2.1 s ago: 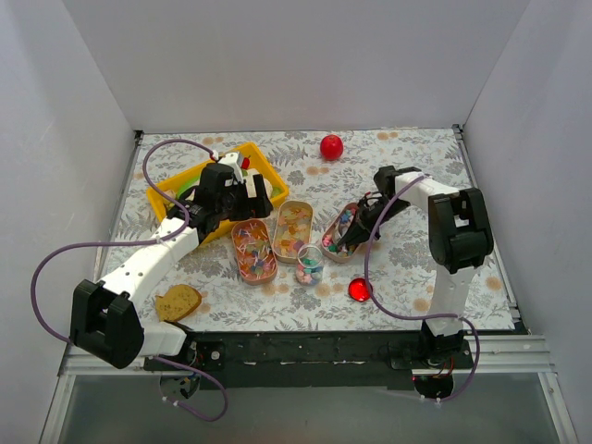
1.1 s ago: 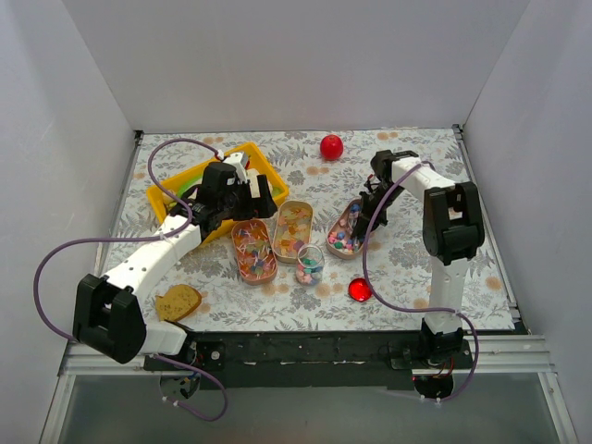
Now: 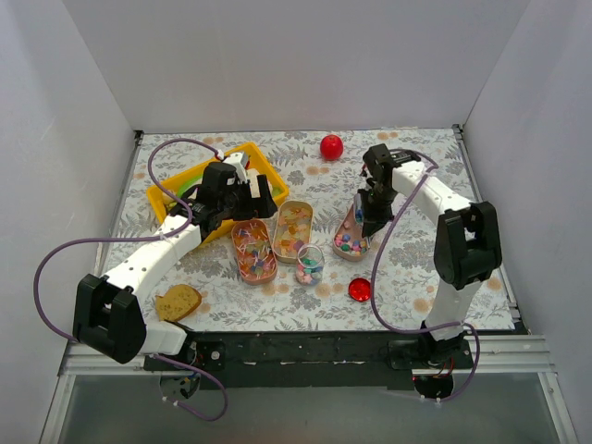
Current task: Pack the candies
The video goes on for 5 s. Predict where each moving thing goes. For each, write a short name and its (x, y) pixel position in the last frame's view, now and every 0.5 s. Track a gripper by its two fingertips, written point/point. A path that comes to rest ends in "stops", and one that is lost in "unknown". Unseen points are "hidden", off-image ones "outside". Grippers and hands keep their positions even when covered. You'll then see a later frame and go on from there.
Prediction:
metal scoop: (360, 214) (331, 219) (325, 244) (316, 263) (309, 261) (306, 263) (299, 241) (306, 221) (319, 219) (323, 211) (333, 213)
oval tray of yellow-orange gummies: (293, 231) (293, 231) (293, 231) (293, 231) (293, 231) (293, 231) (293, 231) (293, 231) (293, 232) (292, 232) (310, 226)
robot's left gripper: (246, 210)/(276, 207) (244, 210)/(275, 207) (241, 212)/(272, 208) (239, 213)/(270, 209) (238, 214)/(269, 209) (238, 215)/(269, 211) (241, 216)/(271, 212) (252, 219)/(278, 216) (273, 217)/(283, 217) (276, 221)/(279, 221) (296, 215)/(298, 215)
robot's right gripper: (365, 236)/(365, 236) (338, 243)/(338, 243) (330, 266)/(330, 266) (320, 285)/(320, 285) (312, 288)/(312, 288) (305, 282)/(305, 282) (302, 273)/(302, 273) (308, 246)/(308, 246) (318, 238)/(318, 238) (322, 232)/(322, 232) (333, 227)/(333, 227)

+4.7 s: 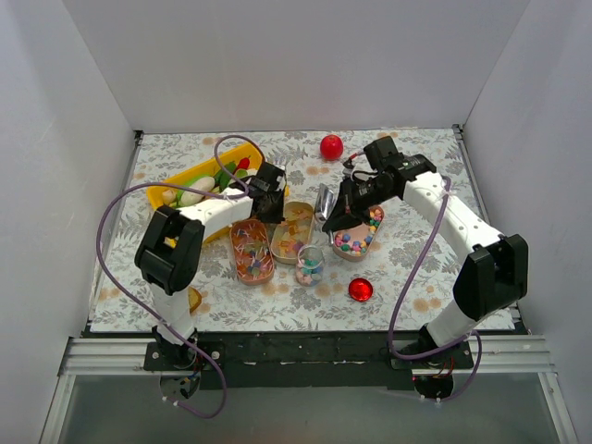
metal scoop: (325, 208) (337, 216) (339, 239) (337, 248) (332, 247) (326, 254) (326, 249) (331, 243) (334, 238) (336, 232) (337, 228)
oval tray of multicoloured candies: (359, 231) (359, 231) (363, 231) (366, 230) (370, 231) (372, 231) (375, 232) stops
oval tray of yellow-orange gummies: (292, 232) (319, 223) (328, 226) (332, 230) (330, 234) (327, 236) (328, 238) stops
robot's left gripper: (278, 221)/(280, 221) (305, 212)/(307, 212) (315, 214)/(317, 214) (317, 215)/(319, 215) (315, 220)/(317, 220) (317, 222)/(319, 223) (316, 222)/(318, 223) (320, 222)/(322, 223) stops
robot's right gripper: (325, 230)/(325, 230) (335, 235)/(335, 235) (339, 260)/(339, 260) (339, 268)/(339, 268) (334, 259)/(334, 259) (327, 271)/(327, 271) (327, 258)/(327, 258) (335, 257)/(335, 257) (338, 254)/(338, 254) (344, 248)/(344, 248) (344, 249)/(344, 249)

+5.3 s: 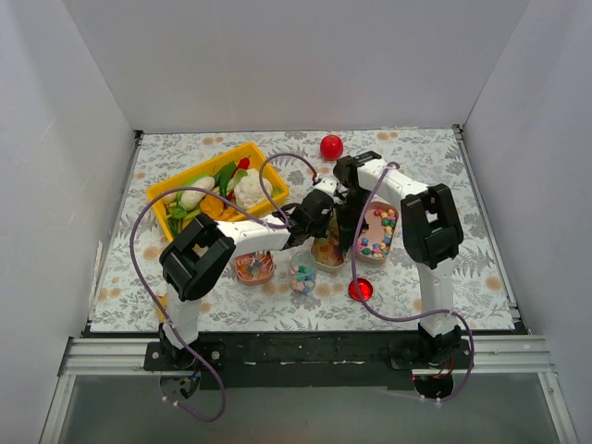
metal scoop: (337, 228) (336, 229) (335, 228) (334, 228) (333, 223) (337, 215) (320, 247) (314, 268) (313, 276) stops
robot's left gripper: (321, 225)/(322, 225) (321, 225)/(323, 225) (320, 225)/(322, 225) (307, 206)/(324, 211) (287, 187)/(308, 189) (268, 192)/(296, 192) (267, 206)/(295, 208) (274, 245)/(298, 251) (278, 256)/(302, 263) stops
robot's right gripper: (343, 252)/(343, 252) (343, 254)/(343, 254) (341, 251)/(341, 251) (341, 248)/(341, 248) (340, 244)/(340, 244) (342, 240)/(342, 240) (331, 274)/(331, 274) (326, 293)/(326, 293) (327, 298)/(327, 298) (324, 295)/(324, 295) (328, 292)/(328, 292)

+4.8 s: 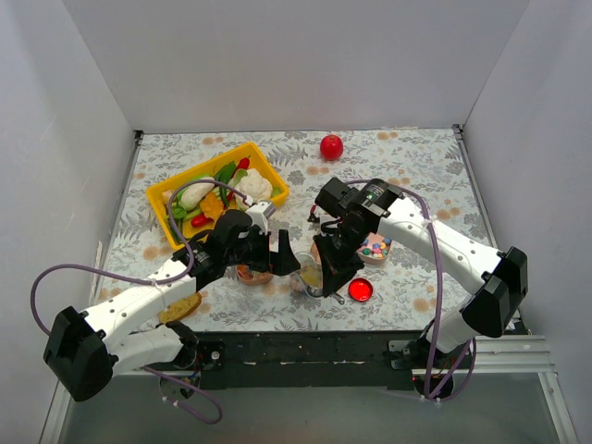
metal scoop: (313, 278) (314, 279) (315, 277) (324, 257) (338, 241) (334, 249) (331, 254) (332, 248) (333, 240) stops
robot's left gripper: (274, 259)/(300, 265) (274, 256)/(301, 263) (274, 254)/(300, 261) (275, 230)/(304, 236) (280, 194)/(312, 196) (283, 205)/(313, 208) (280, 211)/(311, 214) (279, 213)/(310, 216) (280, 219)/(310, 223) (287, 224)/(314, 229) (287, 224)/(315, 229)
robot's right gripper: (327, 294)/(327, 294) (326, 289)/(326, 289) (326, 283)/(326, 283) (329, 277)/(329, 277) (347, 252)/(347, 252) (340, 256)/(340, 256) (340, 262)/(340, 262) (337, 251)/(337, 251) stops

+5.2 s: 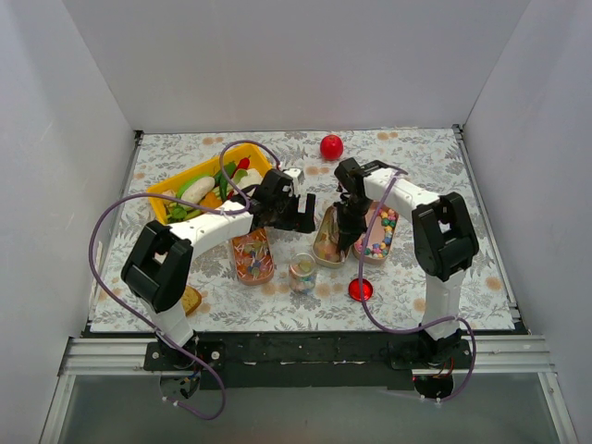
metal scoop: (334, 233) (336, 222) (324, 232) (307, 257) (304, 271) (304, 272) (306, 274) (309, 278) (311, 278) (316, 265) (327, 240)
robot's left gripper: (286, 223)/(314, 228) (282, 217)/(311, 221) (263, 204)/(293, 204) (244, 198)/(275, 198) (257, 244)/(281, 247) (278, 254)/(300, 262) (276, 258)/(300, 264) (277, 257)/(302, 263) (279, 255)/(304, 262) (281, 240)/(308, 247) (267, 209)/(300, 208)
robot's right gripper: (342, 249)/(342, 249) (342, 243)/(342, 243) (330, 246)/(330, 246) (319, 281)/(319, 281) (318, 295)/(318, 295) (316, 295)/(316, 295) (317, 289)/(317, 289) (323, 286)/(323, 286) (324, 279)/(324, 279) (321, 267)/(321, 267) (338, 246)/(338, 246)

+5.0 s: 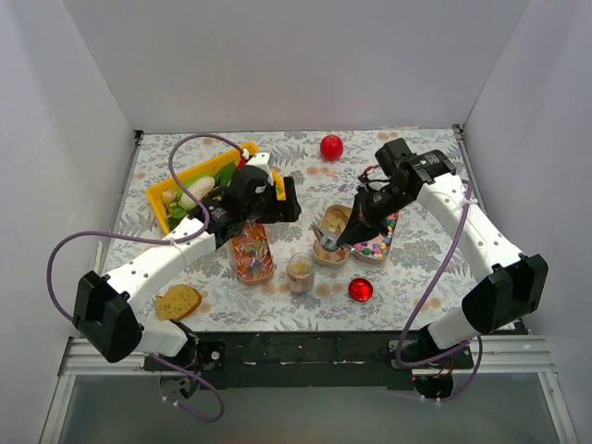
metal scoop: (327, 240) (338, 244) (338, 250) (340, 238) (342, 231) (343, 229) (344, 225) (337, 231) (315, 251) (307, 275) (304, 282)
robot's left gripper: (267, 209)/(300, 208) (262, 206)/(295, 204) (261, 208)/(294, 207) (260, 209)/(293, 208) (261, 209)/(294, 209) (261, 210)/(294, 209) (259, 209)/(291, 208) (247, 204)/(279, 200) (238, 203)/(270, 198) (235, 207)/(266, 201) (232, 206)/(263, 200)
robot's right gripper: (339, 246)/(339, 246) (347, 249)/(347, 249) (342, 253)/(342, 253) (344, 249)/(344, 249) (346, 240)/(346, 240) (348, 241)/(348, 241) (351, 240)/(351, 240) (345, 246)/(345, 246) (328, 272)/(328, 272) (321, 287)/(321, 287) (317, 293)/(317, 293)

